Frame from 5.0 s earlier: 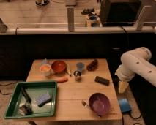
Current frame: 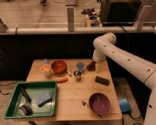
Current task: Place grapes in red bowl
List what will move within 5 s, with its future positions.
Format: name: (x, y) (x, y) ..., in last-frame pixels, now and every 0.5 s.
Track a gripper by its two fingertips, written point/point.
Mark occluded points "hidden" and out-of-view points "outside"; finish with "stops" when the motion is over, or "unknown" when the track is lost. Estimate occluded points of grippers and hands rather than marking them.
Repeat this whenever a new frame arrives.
robot's right gripper: (97, 71)/(93, 57) (94, 69)/(91, 59) (91, 65)/(89, 60) (86, 61)/(86, 60) (82, 60)/(82, 59) (77, 59)/(76, 58) (73, 61)/(71, 57) (83, 64)/(77, 53) (92, 66)/(86, 53) (93, 68)/(86, 57) (93, 69)/(86, 58)

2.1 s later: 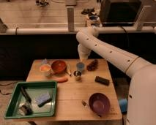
robot's right gripper: (81, 60)/(80, 59) (76, 59)/(76, 58) (74, 61)/(71, 56) (85, 65)/(79, 53) (92, 66)/(86, 54) (93, 68)/(86, 57) (93, 69)/(87, 58) (96, 71)/(90, 60) (95, 72)/(90, 60) (94, 72)/(90, 60) (93, 69)/(91, 64)

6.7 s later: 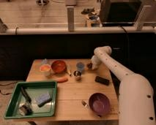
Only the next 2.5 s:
dark red grapes: (92, 65) (92, 63) (91, 62) (89, 60) (86, 58) (84, 56)
robot's right gripper: (91, 66)/(91, 65) (90, 65)/(90, 63) (90, 65)/(89, 62) (88, 62)/(88, 61) (85, 60)/(85, 59) (83, 58)/(83, 58)

